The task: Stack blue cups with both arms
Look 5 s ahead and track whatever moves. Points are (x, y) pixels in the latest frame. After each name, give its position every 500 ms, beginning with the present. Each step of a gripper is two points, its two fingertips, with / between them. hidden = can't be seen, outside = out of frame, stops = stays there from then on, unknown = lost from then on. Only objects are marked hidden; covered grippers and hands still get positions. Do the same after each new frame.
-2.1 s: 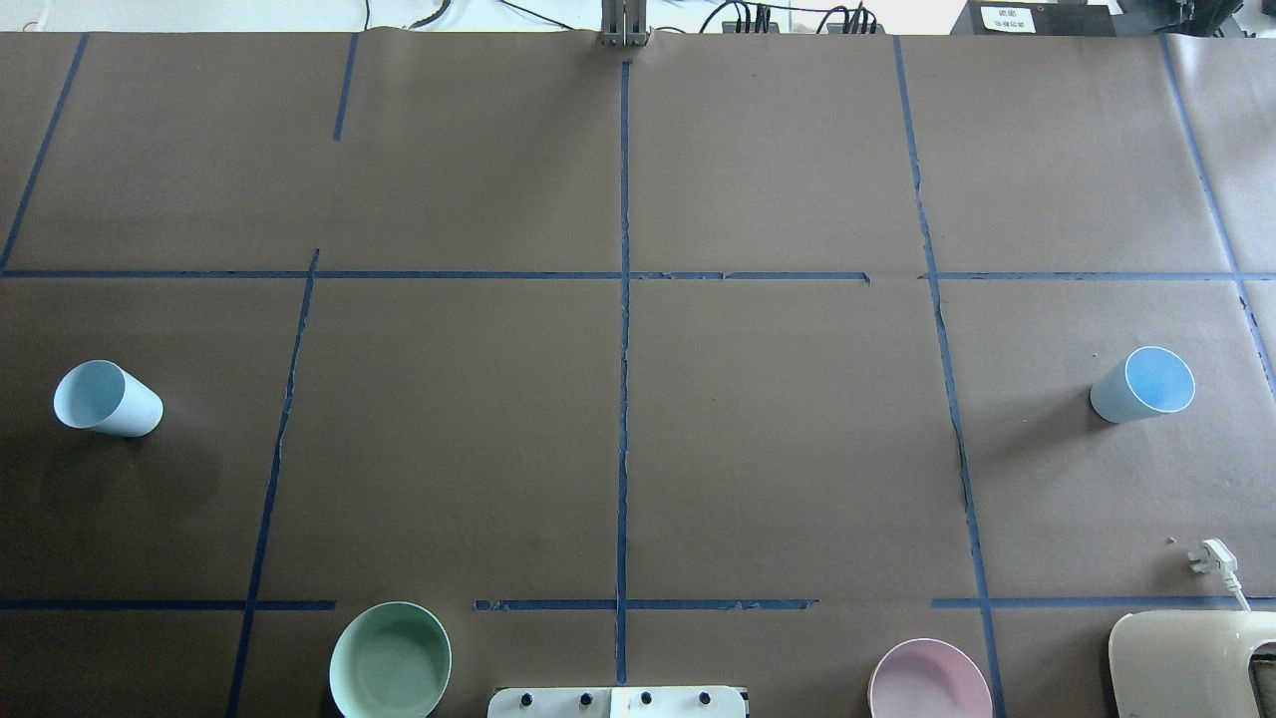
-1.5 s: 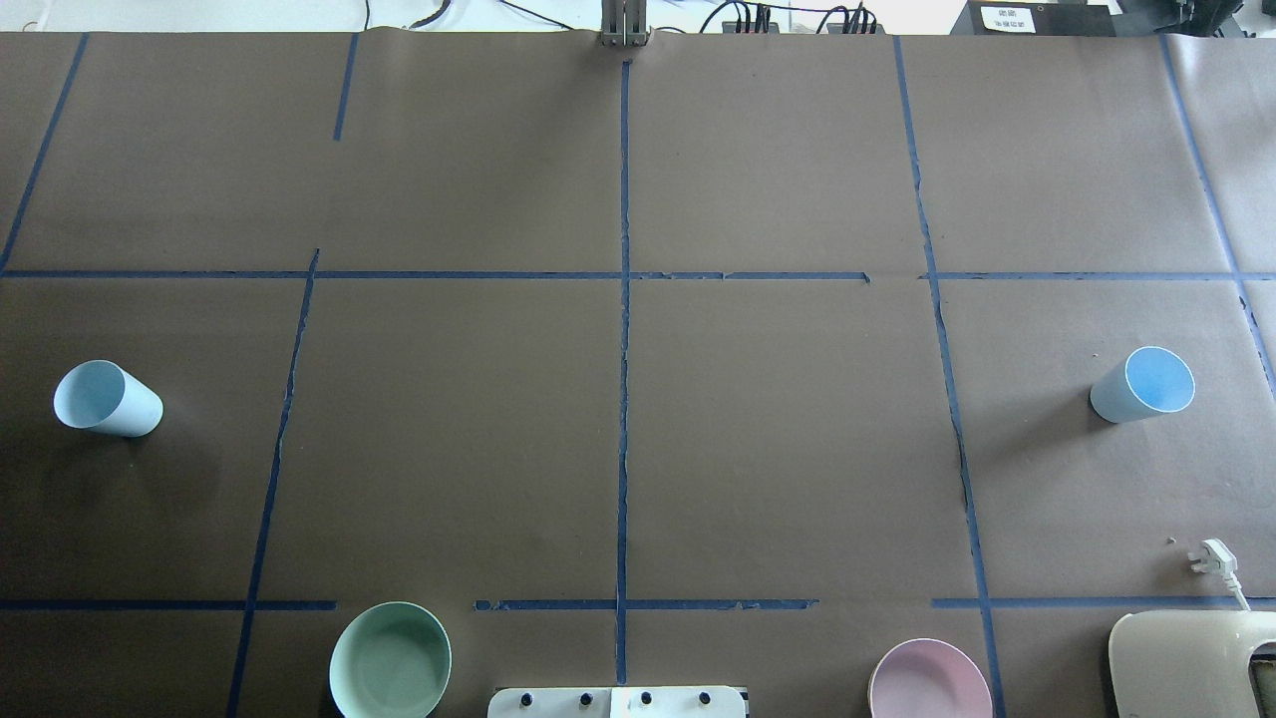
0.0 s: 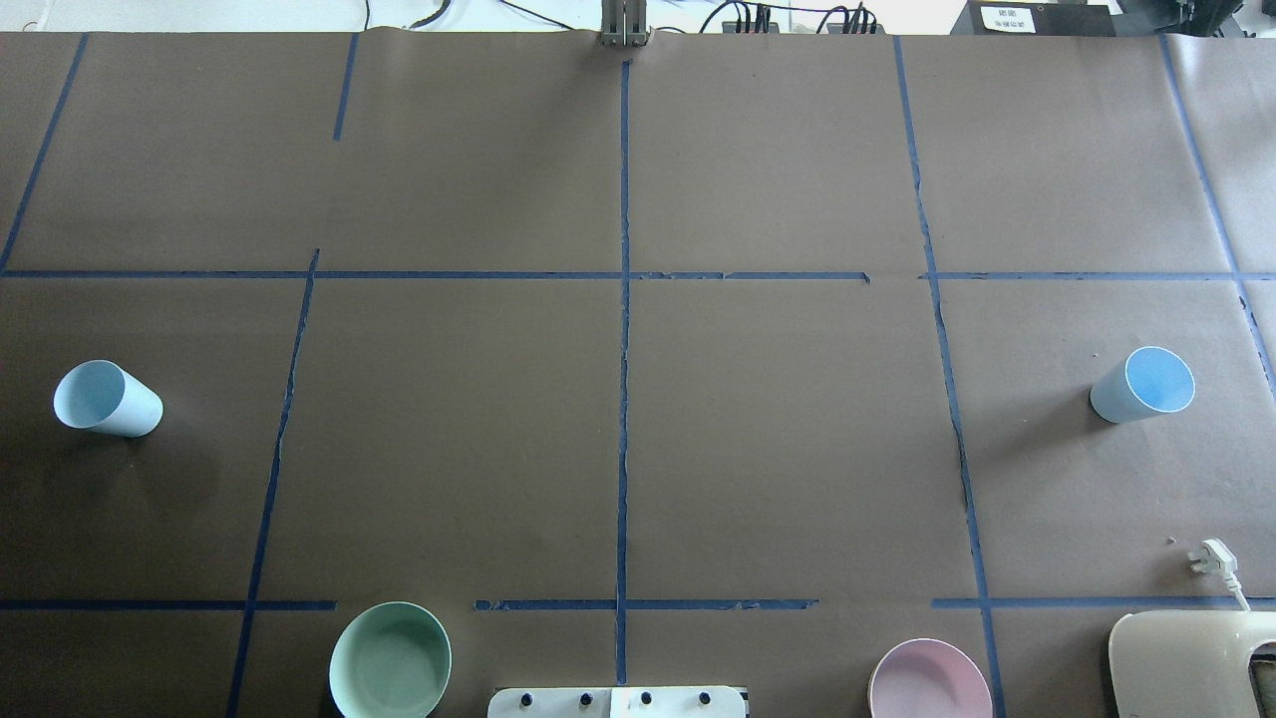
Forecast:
pale blue cup: (108, 399) (108, 399) (108, 399) (108, 399) (108, 399) (214, 346) (415, 288) (618, 272) (633, 296) (629, 297) (623, 292)
robot's left gripper: outside outside outside/(59, 354) (12, 393)/(84, 391) (44, 401)/(80, 400) (125, 368)/(127, 367) (437, 282)/(439, 281) (586, 277)/(588, 277) (602, 301)/(604, 300) (598, 302)/(600, 302) (587, 297)/(600, 294)

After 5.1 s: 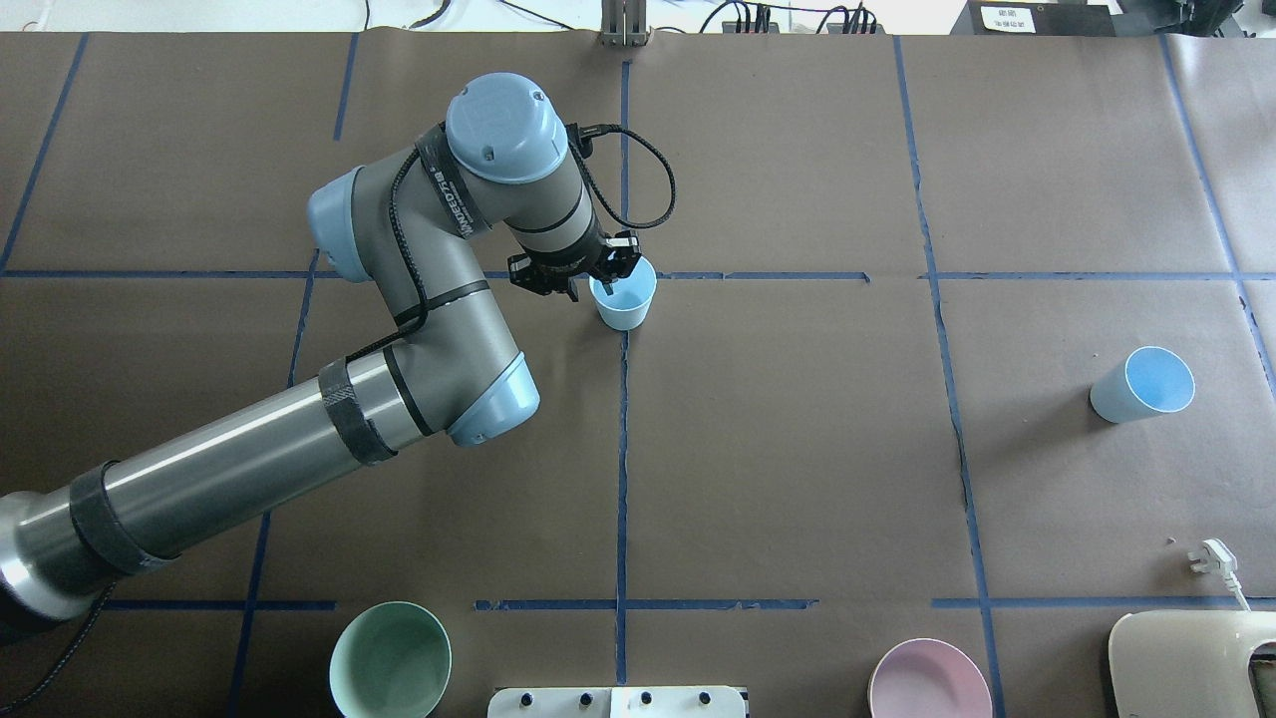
blue cup: (1142, 385) (1142, 385) (1142, 385) (1142, 385) (1142, 385) (1142, 385) (1122, 357) (1066, 297) (888, 226) (727, 230) (648, 253)
robot's left gripper: (577, 291)/(603, 286) (441, 254)/(521, 241) (202, 224)/(285, 230) outside/(69, 240) outside/(34, 243) outside/(30, 245) outside outside outside outside outside
robot's right gripper: outside (1245, 316)/outside (1211, 329)/outside (1170, 359)/(1235, 358) (1162, 389)/(1228, 388) (1150, 399)/(1211, 397) (1142, 383)/(1161, 382) (1105, 291)/(1107, 291) (934, 215)/(936, 215) (738, 226)/(740, 227) (681, 270)/(684, 271)

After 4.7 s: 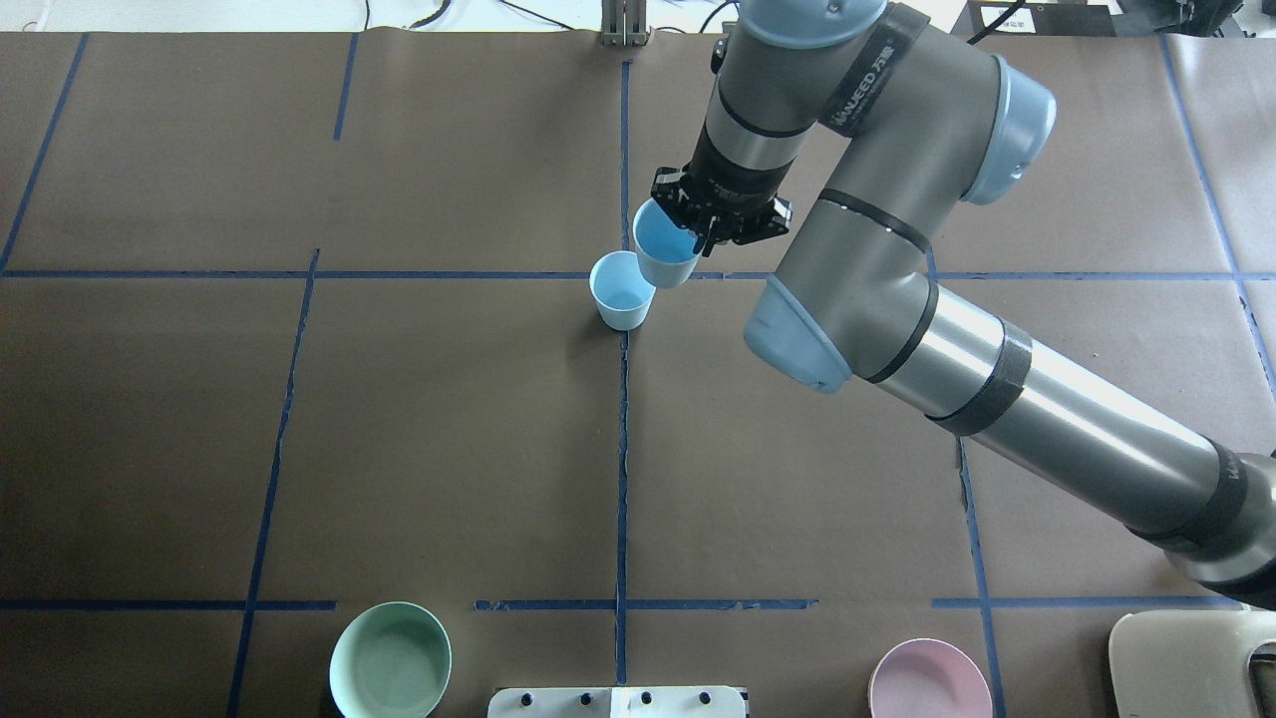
blue cup: (666, 243) (636, 259) (619, 260) (616, 257) (620, 260) (623, 278) stops
robot's right gripper: (703, 246)/(706, 246) (671, 275)/(673, 276) (646, 264)/(648, 265) (646, 264)/(649, 264) (651, 265)/(653, 266) (633, 253)/(680, 267) (761, 218)/(841, 240) (1050, 254)/(1128, 254) outside outside outside

